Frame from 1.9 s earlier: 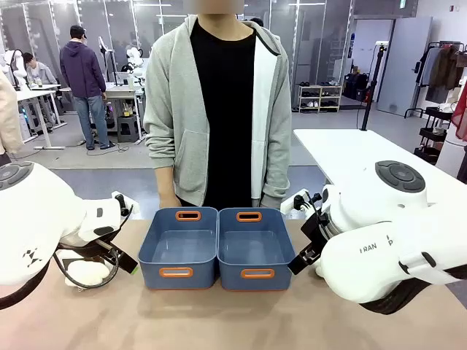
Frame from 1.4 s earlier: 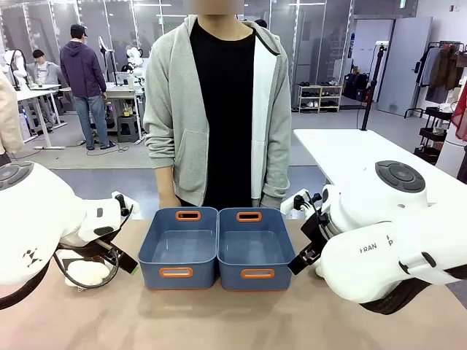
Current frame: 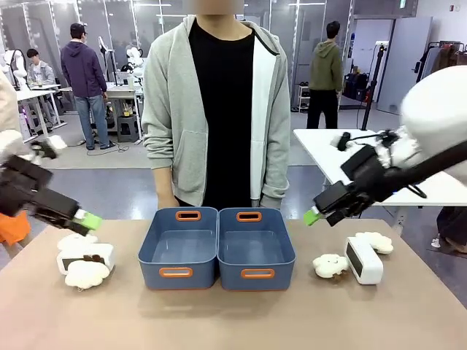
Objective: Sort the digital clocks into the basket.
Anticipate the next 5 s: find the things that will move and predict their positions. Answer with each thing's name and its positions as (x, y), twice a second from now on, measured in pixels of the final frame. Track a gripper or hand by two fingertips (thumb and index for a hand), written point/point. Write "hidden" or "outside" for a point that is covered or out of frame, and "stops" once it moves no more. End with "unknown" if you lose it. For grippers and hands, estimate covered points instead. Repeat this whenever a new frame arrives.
white cloud plush toy: (77, 243) (77, 243) (77, 243) (77, 243) (77, 243) (77, 243) (84, 241) (110, 233) (136, 208) (164, 228) (180, 250)
hand on the left: (177, 222)/(170, 231) (176, 222)/(169, 232) (176, 222)/(169, 232) (171, 221)/(165, 230) (150, 212)/(148, 221) (113, 216)/(101, 224) (98, 235)/(77, 240) (124, 233)/(112, 240) (145, 204)/(138, 214) (178, 221)/(171, 235) (200, 230)/(192, 244)
hand on the right: outside outside outside outside outside outside (271, 213)/(277, 221) (274, 216)/(280, 223) outside (289, 218)/(295, 225) (286, 215)/(288, 221)
robot's left gripper: (99, 227)/(91, 231) (15, 206)/(21, 229) outside outside stops
robot's right gripper: (328, 223)/(305, 221) (390, 217)/(383, 192) outside outside outside outside outside outside outside outside (452, 235)/(413, 226)

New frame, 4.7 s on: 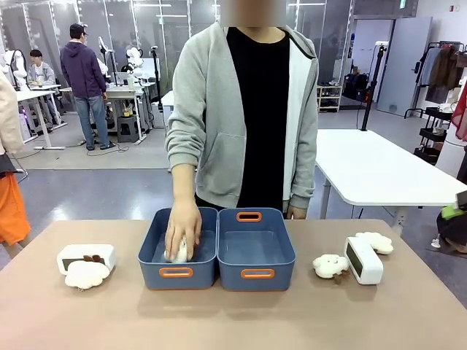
white digital clock: (363, 260) (363, 260) (363, 260) (363, 260) (363, 260) (341, 244) (318, 228) (293, 227) (266, 248) (256, 248) (247, 248)
hand on the left: (197, 244)/(190, 259) (201, 220)/(193, 235) (198, 209)/(194, 219) (170, 222)/(164, 231) (209, 217)/(204, 228) (213, 215)/(209, 227) (218, 213)/(213, 225) (218, 211)/(212, 224) (211, 209)/(204, 221) stops
hand on the right: (289, 218)/(295, 225) (285, 213)/(284, 218) (277, 206)/(277, 212) (281, 206)/(282, 212) (295, 213)/(294, 219) (307, 210)/(308, 217) (320, 207)/(322, 215) (328, 205)/(331, 214) outside outside outside
robot's right gripper: outside/(445, 214) (439, 240)/(401, 233) (403, 247)/(368, 244) (388, 271)/(354, 268) (372, 278)/(364, 278) (367, 272)/(367, 272) (349, 232)/(332, 235) (305, 251)/(289, 257) (284, 259)/(269, 266) (282, 254)/(268, 259) (289, 249)/(267, 255)

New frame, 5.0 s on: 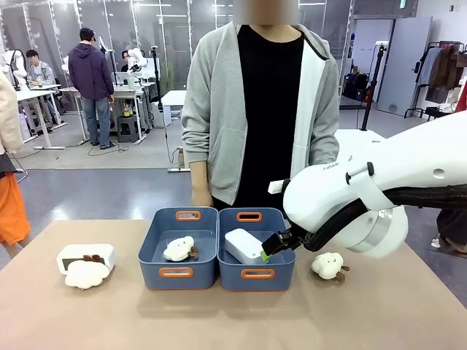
white cloud plush toy: hidden hidden (211, 210) (194, 236) (206, 243) stops
hand on the left: (211, 209)/(204, 222) (205, 208)/(198, 220) (197, 206)/(191, 218) (195, 206)/(189, 218) (205, 210)/(199, 222) (204, 216)/(200, 227) (188, 222)/(182, 232) (192, 219)/(186, 230) (198, 211)/(191, 223) (159, 208)/(145, 220) (74, 240)/(49, 250)
hand on the right: outside outside (205, 200)/(206, 215) (196, 195)/(193, 209) (252, 179)/(248, 187) (296, 206)/(299, 213) (286, 207)/(289, 214) (284, 217)/(288, 224) (283, 223)/(288, 230) outside outside
robot's right gripper: (289, 249)/(267, 255) (292, 247)/(266, 255) (292, 247)/(266, 255) (297, 239)/(271, 242) (372, 213)/(369, 186) outside outside outside stops

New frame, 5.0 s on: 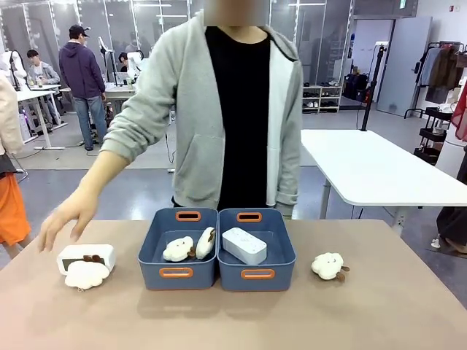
white digital clock: (86, 260) (86, 260) (86, 260) (86, 260) (86, 260) (86, 260) (86, 260) (86, 260) (86, 260) (97, 246) (146, 195)
white cloud plush toy: (88, 273) (91, 273) (177, 225) (183, 248) (187, 262) stops
hand on the left: (74, 240)/(49, 250) (104, 268)/(83, 288) (182, 217)/(166, 230) (192, 216)/(178, 225) (221, 200)/(213, 205) (186, 212)/(180, 221) (185, 217)/(180, 227) (181, 218)/(175, 229) (215, 212)/(208, 224) (218, 205)/(213, 215) (220, 203)/(214, 211)
hand on the right: outside outside outside outside (293, 218)/(298, 226) (281, 212)/(287, 220) (281, 211)/(285, 218) (282, 215)/(287, 222) (282, 203)/(282, 213) (317, 232)/(326, 245) (305, 243)/(311, 258)
robot's left gripper: outside outside outside outside (58, 239)/(71, 213) (68, 245)/(80, 222) (76, 259)/(87, 237) (79, 268)/(89, 247) (83, 269)/(87, 258) (91, 260)/(96, 248) (151, 199)/(155, 186)

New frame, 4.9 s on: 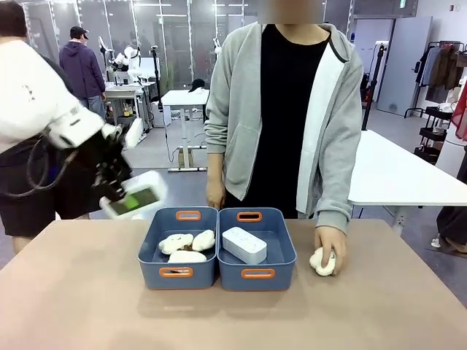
white digital clock: (134, 195) (197, 195) (154, 133) hidden hidden (168, 175) (225, 192) (244, 219) (250, 245) (255, 263) (255, 263)
white cloud plush toy: (325, 262) hidden (190, 240) stops
hand on the left: (223, 203)/(217, 211) (208, 202)/(202, 211) (190, 202)/(185, 212) (177, 208)/(172, 218) (176, 216)/(173, 227) outside (178, 216)/(173, 227) outside outside (204, 211)/(198, 222) outside
hand on the right: (317, 252)/(324, 266) (257, 210)/(258, 227) (202, 208)/(199, 226) (219, 200)/(218, 212) outside outside (279, 200)/(280, 205) outside outside (287, 222)/(292, 229) (274, 216)/(278, 224)
robot's left gripper: (135, 205)/(140, 192) (216, 208)/(215, 196) (173, 128)/(170, 117) (35, 97)/(31, 85) outside (144, 171)/(143, 159) (232, 201)/(230, 188) (248, 234)/(246, 219) (254, 237)/(250, 214) stops

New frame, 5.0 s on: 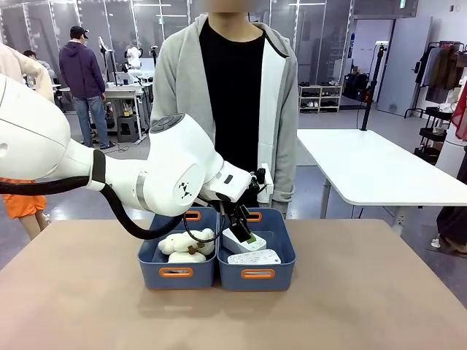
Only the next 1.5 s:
robot's left gripper: (253, 240)/(248, 215) (253, 240)/(248, 215) (247, 222)/(238, 208) (180, 208)/(175, 219)

